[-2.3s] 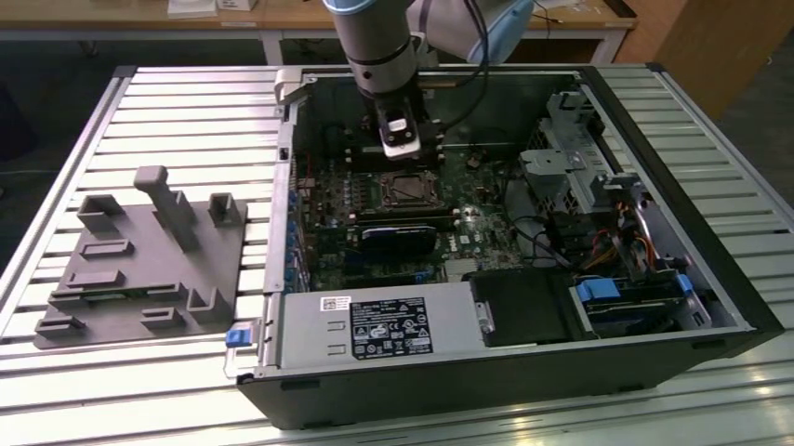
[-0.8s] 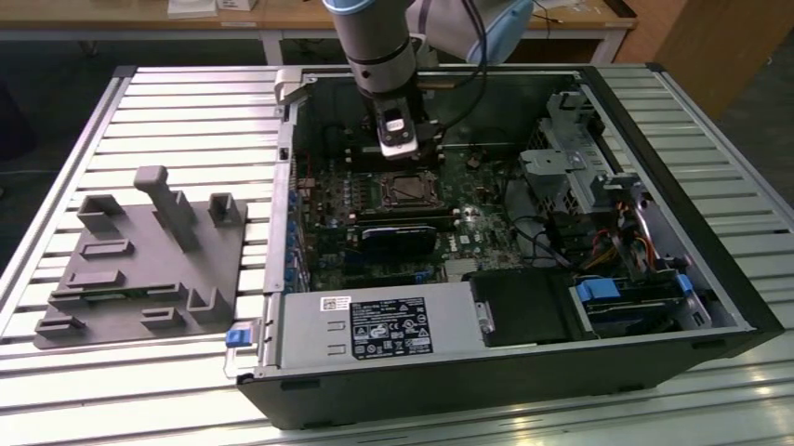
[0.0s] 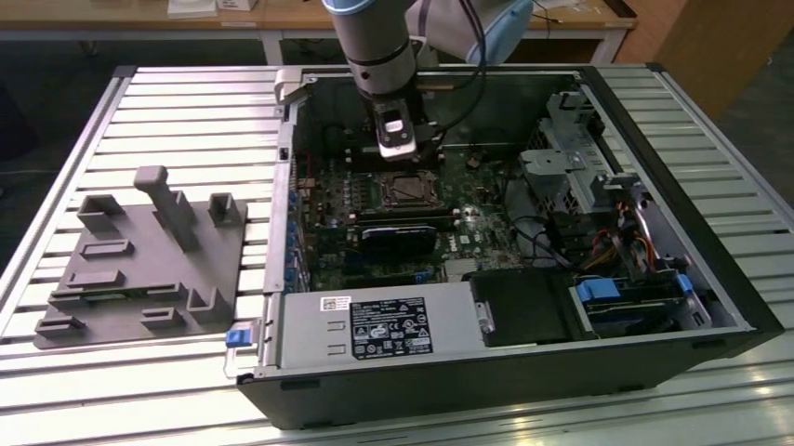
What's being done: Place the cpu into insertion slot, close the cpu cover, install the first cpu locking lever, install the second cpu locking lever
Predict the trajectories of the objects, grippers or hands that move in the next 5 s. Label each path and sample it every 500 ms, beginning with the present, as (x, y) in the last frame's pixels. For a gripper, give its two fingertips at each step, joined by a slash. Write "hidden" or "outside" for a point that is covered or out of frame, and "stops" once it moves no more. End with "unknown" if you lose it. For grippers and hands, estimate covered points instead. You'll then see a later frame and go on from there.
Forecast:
gripper: (412, 172)/(412, 172) (413, 173)/(412, 173) (413, 173)/(413, 173) (414, 173)/(414, 173) (415, 173)/(414, 172) (415, 171)/(414, 171) (415, 170)/(414, 170) (415, 167)/(415, 167) (416, 163)/(415, 163) (416, 160)/(416, 159) (417, 155)/(416, 155)

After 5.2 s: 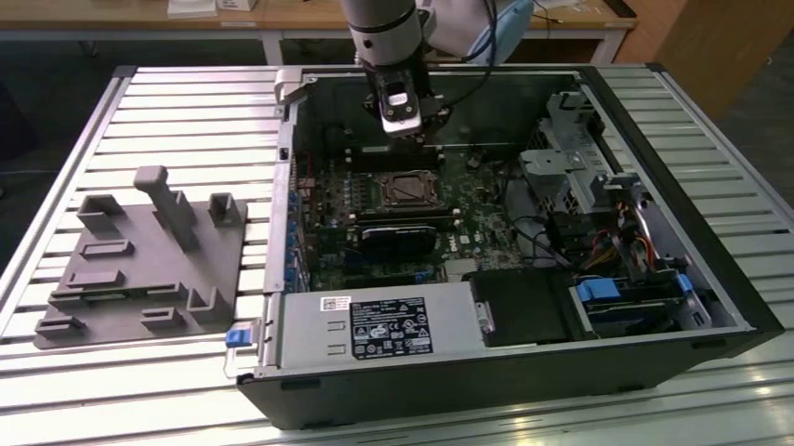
gripper: (417, 154)/(417, 154) (417, 154)/(417, 154) (415, 156)/(415, 155) (413, 160)/(413, 160) (412, 166)/(411, 165) (412, 170)/(412, 170) (412, 175)/(412, 175) (413, 180)/(413, 180) (413, 182)/(413, 182) (410, 183)/(410, 183) (405, 184)/(404, 184)

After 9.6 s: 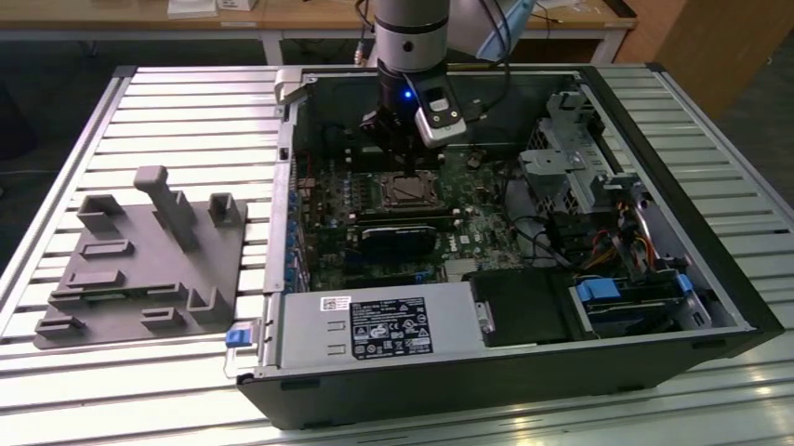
gripper: (410, 177)/(410, 177) (410, 177)/(410, 177) (411, 179)/(410, 179) (411, 182)/(411, 181) (412, 186)/(411, 186) (412, 190)/(412, 190) (411, 194)/(411, 194) (409, 198)/(409, 198) (407, 202)/(406, 202) stops

